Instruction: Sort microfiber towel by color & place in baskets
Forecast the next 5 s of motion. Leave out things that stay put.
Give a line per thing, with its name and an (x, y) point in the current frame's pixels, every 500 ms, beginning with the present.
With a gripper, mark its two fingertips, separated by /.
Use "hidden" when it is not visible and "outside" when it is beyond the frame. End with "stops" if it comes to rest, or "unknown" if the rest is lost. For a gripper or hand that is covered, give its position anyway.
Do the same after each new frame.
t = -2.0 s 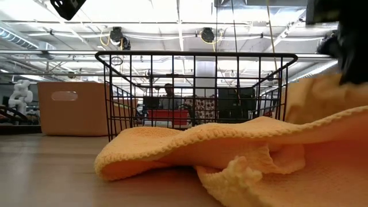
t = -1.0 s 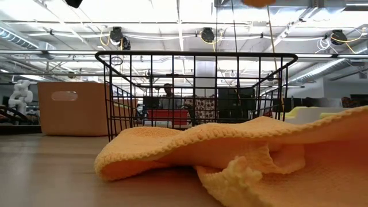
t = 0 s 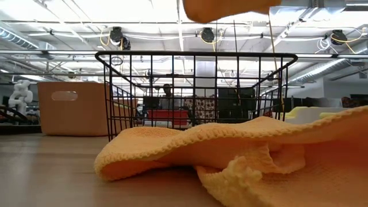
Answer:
orange microfiber towel: (227, 7) (218, 19) (210, 36) (208, 71) (206, 100) (202, 108) (197, 116) (194, 120) stops
robot's left gripper: outside outside outside outside outside outside outside outside outside outside (138, 80)/(121, 78)
robot's right gripper: outside outside (210, 13)/(210, 13) (204, 68)/(204, 68) (203, 87)/(203, 87) (201, 95)/(201, 95) (202, 90)/(205, 93) (218, 21)/(218, 32) outside outside/(311, 19) outside/(289, 48)

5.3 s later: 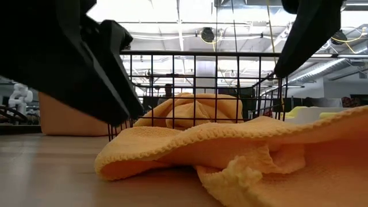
orange microfiber towel: (259, 158) (259, 158) (259, 158) (257, 157) (262, 152) (270, 145) (261, 124) (236, 54) (223, 35) (210, 16) (202, 20)
robot's left gripper: (137, 119)/(120, 129) (136, 134)/(121, 147) (126, 139)/(111, 152) (148, 140)/(141, 150) (170, 173)/(163, 190) (185, 167)/(177, 184) (173, 62)/(156, 48) outside outside outside outside
robot's right gripper: outside/(279, 76) (344, 151)/(273, 105) (355, 159)/(278, 112) (297, 157)/(241, 112) (266, 154)/(218, 114) (258, 155)/(244, 146) (262, 122)/(260, 122) outside outside outside outside

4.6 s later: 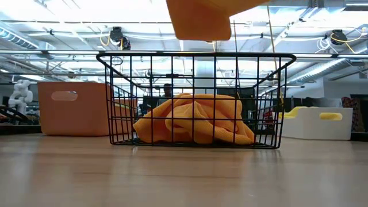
orange microfiber towel: (207, 13) (197, 24) (173, 47) (174, 93) (174, 101) (174, 102) (170, 109) (170, 112) (171, 112) (171, 111) (170, 108)
robot's left gripper: outside (119, 2)/(114, 4) (106, 4)/(101, 8) (105, 2)/(101, 6) (103, 4)/(98, 7) (104, 3)/(99, 6) (103, 3)/(98, 5) outside/(94, 2) outside outside outside
robot's right gripper: outside outside (172, 31)/(172, 31) (169, 86)/(169, 86) (176, 98)/(177, 98) (189, 71)/(192, 74) (172, 87)/(172, 87) (168, 103)/(168, 103) (186, 76)/(186, 76) (215, 74)/(215, 74) (216, 119)/(216, 119)

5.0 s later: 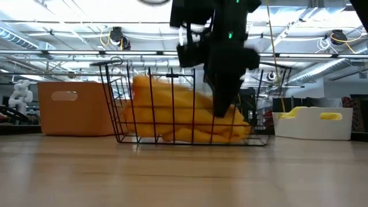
orange microfiber towel: (170, 108) (167, 117) stops
robot's left gripper: outside outside outside outside outside outside outside (150, 9)/(150, 9) (126, 19)/(126, 18) (112, 43)/(112, 43) (101, 49)/(101, 48)
robot's right gripper: (216, 119)/(216, 119) (215, 105)/(215, 105) (220, 103)/(220, 103) (224, 83)/(223, 83) (232, 42)/(232, 42) outside (286, 15)/(286, 15) (301, 39)/(301, 39) (303, 55)/(303, 55) (301, 68)/(301, 68) (300, 72)/(300, 72)

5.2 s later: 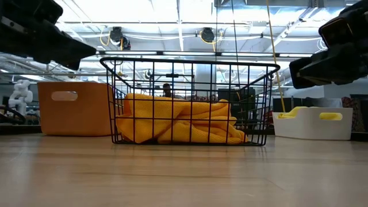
robot's left gripper: (94, 51)/(94, 50) (85, 45)/(85, 44) (79, 41)/(79, 41) (73, 34)/(73, 34) (76, 36)/(76, 36) (80, 39)/(80, 39) (79, 39)/(79, 39) (78, 40)/(78, 40) (81, 44)/(81, 44) stops
robot's right gripper: (300, 72)/(300, 72) (303, 75)/(303, 75) (306, 73)/(306, 73) (305, 68)/(305, 68) (293, 69)/(293, 69) (287, 74)/(287, 74) (294, 67)/(294, 67) (302, 61)/(302, 61) (313, 52)/(313, 52) (313, 39)/(313, 39) (308, 38)/(308, 38)

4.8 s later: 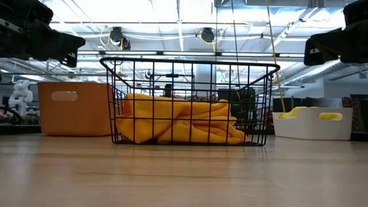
robot's right gripper: (313, 38)/(313, 38) (305, 41)/(305, 41) stops

